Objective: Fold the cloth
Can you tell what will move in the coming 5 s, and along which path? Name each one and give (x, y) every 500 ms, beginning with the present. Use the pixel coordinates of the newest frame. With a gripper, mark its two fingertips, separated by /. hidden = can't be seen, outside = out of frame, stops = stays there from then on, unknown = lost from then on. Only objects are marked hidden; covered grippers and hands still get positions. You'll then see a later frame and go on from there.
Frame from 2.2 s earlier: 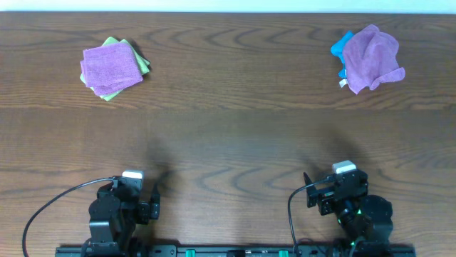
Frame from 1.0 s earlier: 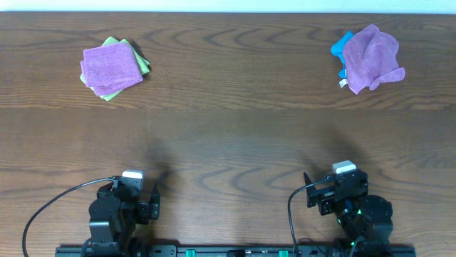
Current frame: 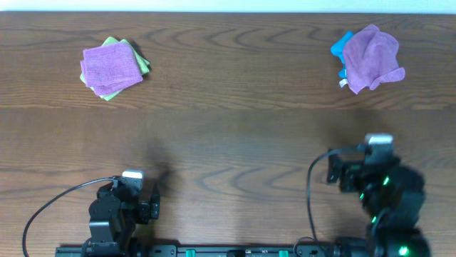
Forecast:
purple cloth with white tag: (372, 59) (372, 59) (372, 59) (371, 58) (370, 58) (370, 60) (342, 68) (257, 106) (240, 120) (252, 116) (252, 116)
robot's left gripper: (121, 180)/(156, 185) (121, 180)/(156, 185) (121, 180)/(156, 185) (121, 180)/(156, 185) (121, 180)/(156, 185) (121, 180)/(156, 185) (121, 180)/(156, 185) (121, 180)/(156, 185) (121, 180)/(156, 185) (121, 180)/(156, 185) (112, 181)/(147, 184)
robot's right gripper: (330, 150)/(371, 148) (361, 70)/(401, 76) (382, 49)/(417, 59) (371, 62)/(402, 72) (380, 69)/(381, 69) (397, 35)/(397, 35) (349, 41)/(349, 41) (242, 87)/(242, 87) (266, 78)/(293, 67) (293, 94)/(326, 94) (279, 132)/(306, 136)

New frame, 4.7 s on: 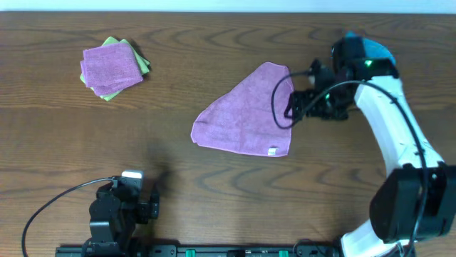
purple cloth with white tag: (252, 116) (252, 116) (252, 116) (252, 116) (252, 116) (252, 116) (253, 115) (253, 114) (251, 98) (248, 64) (247, 33)
robot's left gripper: (120, 180)/(155, 185) (113, 180)/(149, 183) (133, 160)/(166, 166) (156, 128)/(184, 130) (175, 133)/(194, 120) (190, 128)/(202, 113) (208, 125)/(208, 125) (210, 124)/(210, 124) (215, 98)/(215, 98) (211, 46)/(211, 45) (207, 2)/(207, 2)
robot's right gripper: (286, 115)/(316, 116) (278, 137)/(304, 142) (275, 143)/(297, 151) (274, 140)/(296, 148) (273, 139)/(296, 149) (273, 139)/(295, 149) (273, 138)/(296, 148) (268, 143)/(281, 149) (275, 126)/(275, 126) (287, 51)/(287, 51) (302, 2)/(302, 2)

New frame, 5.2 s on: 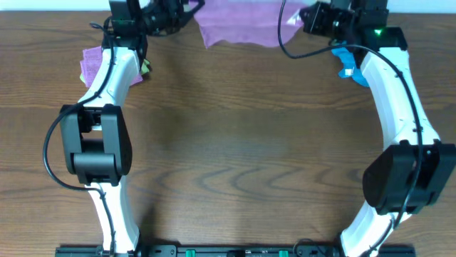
purple cloth with white tag: (248, 21) (246, 73) (244, 89) (244, 87) (246, 73) (246, 76) (243, 107) (240, 129) (235, 128) (230, 120) (227, 115)
robot's left gripper: (204, 6)/(204, 6) (209, 70)/(209, 70) (206, 102)/(206, 102) (211, 50)/(212, 50) (211, 24)/(211, 24) (207, 84)/(207, 84) (210, 125)/(210, 125) (210, 167)/(210, 167) (200, 148)/(201, 148) (193, 128)/(193, 128) (188, 111)/(188, 111)
robot's right gripper: (301, 16)/(301, 16) (290, 66)/(290, 66) (288, 100)/(288, 100) (288, 45)/(288, 45) (295, 21)/(295, 21) (295, 73)/(295, 73) (290, 121)/(290, 121) (290, 153)/(290, 153) (278, 126)/(278, 126) (273, 107)/(273, 107) (269, 91)/(269, 91)

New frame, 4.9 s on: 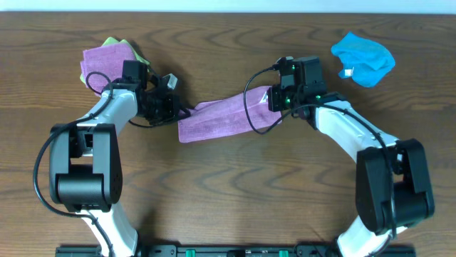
purple cloth with white tag: (228, 116) (224, 112) (221, 109) (221, 109) (221, 109) (221, 109) (220, 109) (219, 107) stops
robot's left gripper: (189, 114)/(189, 114) (183, 106)/(183, 106) (174, 102)/(181, 100) (164, 96)/(183, 91) (179, 79)/(179, 79) (192, 100)/(192, 100) (190, 102)/(190, 102) stops
robot's right gripper: (269, 92)/(269, 92) (265, 92)/(265, 92) (262, 94)/(266, 93) (257, 92)/(276, 89) (275, 79)/(295, 87) (271, 101)/(285, 115) (264, 103)/(277, 117) (255, 104)/(267, 116) (252, 91)/(261, 99) (253, 94)/(253, 94) (261, 90)/(261, 90)

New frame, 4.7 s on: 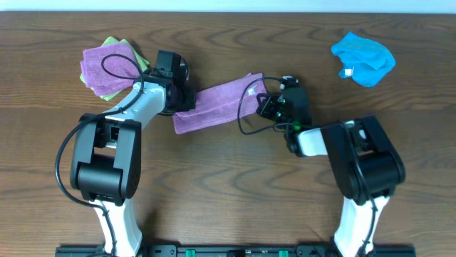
purple cloth with white tag: (219, 104) (217, 106) (210, 106) (197, 106) (194, 107) (193, 108) stops
robot's left gripper: (190, 103)/(190, 103) (190, 104)/(190, 104) (190, 103)/(190, 103) (185, 96)/(185, 96) (173, 80)/(174, 80) (167, 58)/(168, 58) (157, 57)/(157, 57) (156, 56)/(157, 56) (145, 53)/(166, 51) (131, 54)/(164, 48) (120, 80)/(147, 65)
robot's right gripper: (259, 96)/(259, 96) (258, 90)/(258, 90) (227, 92)/(227, 92) (203, 106)/(203, 106) (195, 109)/(195, 109) (184, 107)/(184, 107) (179, 115)/(179, 115) (163, 122)/(178, 109) (158, 136)/(181, 118) (187, 111)/(214, 94) (279, 125)/(313, 113)

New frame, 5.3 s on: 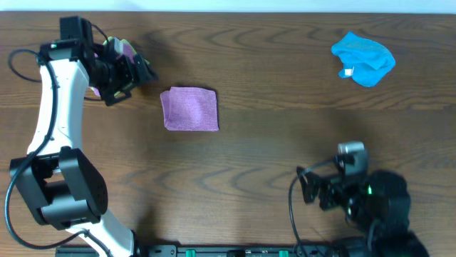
purple cloth with white tag: (190, 109) (190, 109) (190, 109) (193, 107) (203, 99) (166, 55) (136, 26) (130, 33) (123, 29) (118, 24) (119, 40)
robot's left gripper: (133, 92)/(157, 76) (151, 118)/(171, 102) (164, 131)/(179, 113) (175, 124)/(189, 108) (192, 109)/(193, 109) (171, 31)/(172, 30) (132, 19)/(132, 18) (116, 27)/(116, 27) (111, 15)/(112, 15) (115, 26)/(115, 25) (111, 48)/(111, 48)
robot's right gripper: (299, 168)/(333, 160) (304, 181)/(337, 178) stops

